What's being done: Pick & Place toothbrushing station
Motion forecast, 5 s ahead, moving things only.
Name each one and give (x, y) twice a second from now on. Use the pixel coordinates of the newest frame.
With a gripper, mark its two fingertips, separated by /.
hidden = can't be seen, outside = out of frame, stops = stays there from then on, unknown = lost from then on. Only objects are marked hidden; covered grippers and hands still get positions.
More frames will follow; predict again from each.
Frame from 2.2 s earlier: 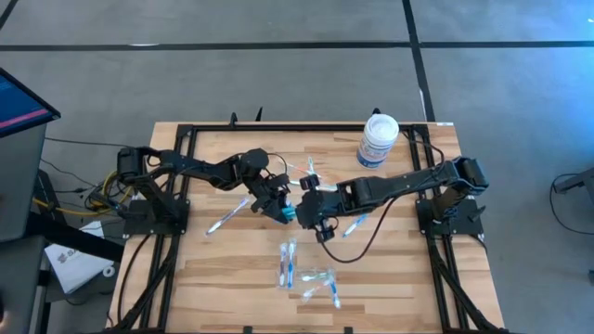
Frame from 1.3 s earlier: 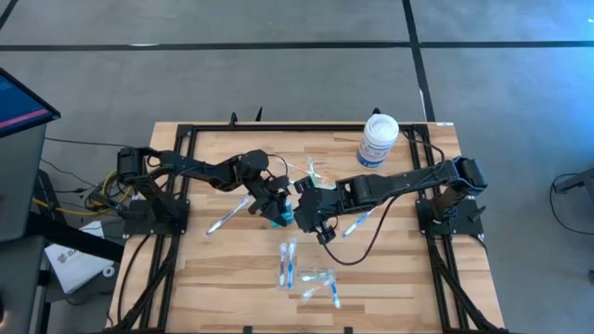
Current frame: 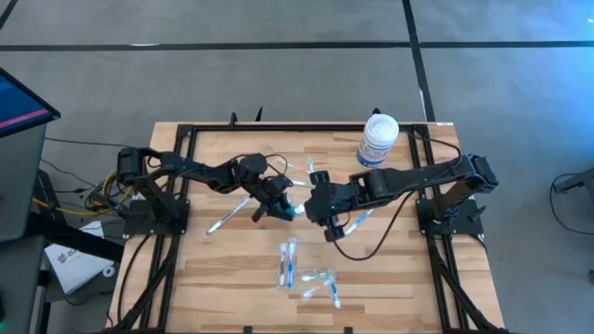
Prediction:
small teal mouthwash bottle: (292, 212) (294, 226) (296, 238) (294, 250) (294, 258) (295, 263) (302, 268) stops
robot's left gripper: (294, 217)/(292, 220) (298, 229)/(296, 233) (302, 243)/(299, 246) (301, 251)/(299, 254) (301, 260)/(298, 264) (303, 267)/(300, 270) (309, 273)/(306, 276) stops

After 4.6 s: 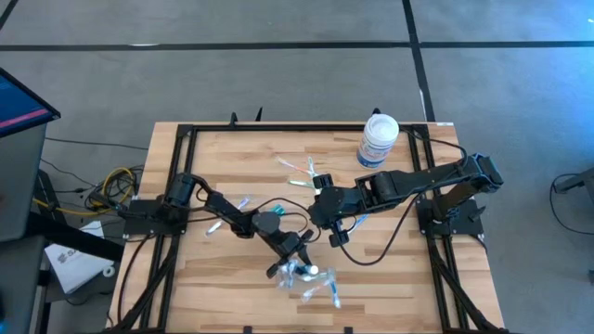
robot's left gripper: (313, 272)/(308, 278) (314, 272)/(309, 278) (313, 274)/(308, 280) (313, 275)/(307, 281) (313, 274)/(307, 282) (314, 273)/(307, 280) (303, 248)/(297, 256) (278, 221)/(279, 229) (269, 222)/(271, 228) (263, 218)/(266, 225) (260, 216)/(264, 224)

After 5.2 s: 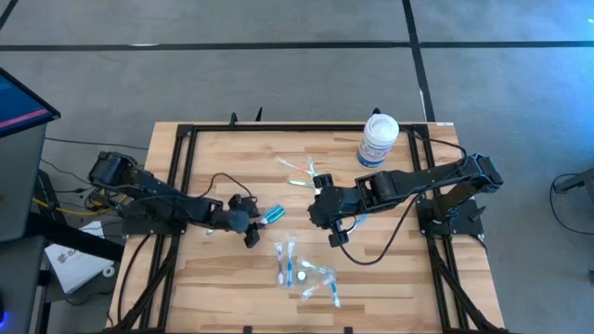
small teal mouthwash bottle: (273, 215) (272, 215) (273, 216) (274, 213) (280, 197) (287, 187) (292, 188) (293, 191) (293, 193) (292, 196) hidden
robot's left gripper: (260, 216)/(264, 224) (260, 216)/(265, 224) (262, 218)/(263, 222) (264, 217)/(265, 222) (270, 200)/(271, 204) (280, 185)/(282, 189) (286, 189)/(287, 192) (286, 194)/(286, 197) (286, 196)/(286, 199) stops
robot's right gripper: (310, 218)/(309, 211) (310, 218)/(308, 211) (310, 218)/(308, 211) (310, 218)/(308, 211) (303, 214)/(301, 207) (295, 205)/(293, 199) (293, 201)/(291, 194) (295, 202)/(291, 190) (294, 203)/(291, 191) (291, 205)/(287, 194) (288, 203)/(284, 194)

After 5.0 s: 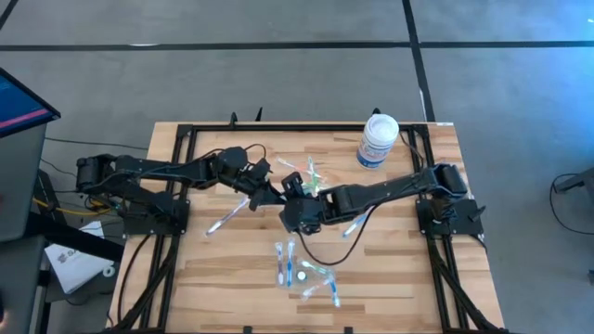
small teal mouthwash bottle: hidden hidden hidden hidden hidden (290, 216) (301, 213) (310, 220) (312, 234) (315, 248) (311, 252)
robot's left gripper: (285, 199)/(285, 202) (285, 198)/(285, 201) (285, 197)/(285, 200) (286, 192)/(285, 197) (280, 185)/(279, 190) (267, 186)/(267, 191) (264, 184)/(264, 189) stops
robot's right gripper: (288, 203)/(284, 194) (286, 201)/(284, 196) (287, 200)/(285, 196) (289, 206)/(287, 201) (289, 212)/(288, 207) (279, 220)/(278, 215) (291, 218)/(290, 212) (312, 216)/(311, 210) (308, 232)/(306, 226) (307, 251)/(304, 246) (309, 257)/(306, 252)

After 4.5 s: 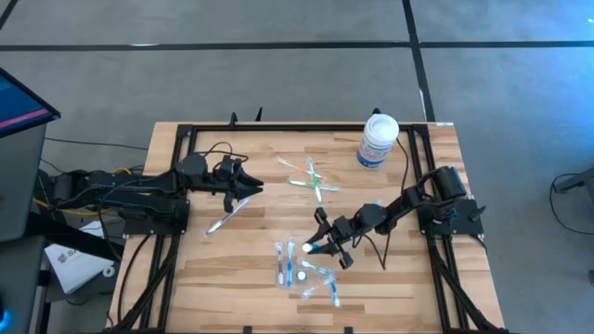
small teal mouthwash bottle: (315, 248) (311, 252) (308, 256) (306, 260) (306, 265) (306, 271) (306, 272) (305, 274) stops
wrapped green toothbrush: (315, 267) (315, 269) (315, 270) (314, 272) (314, 275) (314, 278) stops
robot's right gripper: (307, 251)/(304, 246) (309, 257)/(306, 252) (304, 258)/(301, 253) (300, 264)/(297, 259) (300, 270)/(297, 265) (302, 275)/(298, 270) (302, 276)/(298, 271) (299, 280)/(295, 275) stops

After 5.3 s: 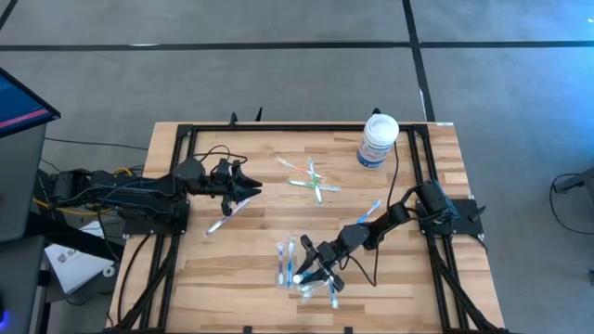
robot's right gripper: (299, 283)/(295, 278) (300, 284)/(295, 277) (299, 281)/(294, 274) (299, 268)/(294, 263) (307, 247)/(305, 242) (310, 211)/(310, 209) (311, 188)/(311, 188) (304, 175)/(304, 175) (313, 166)/(313, 166) (311, 167)/(316, 163) (308, 169)/(314, 163)

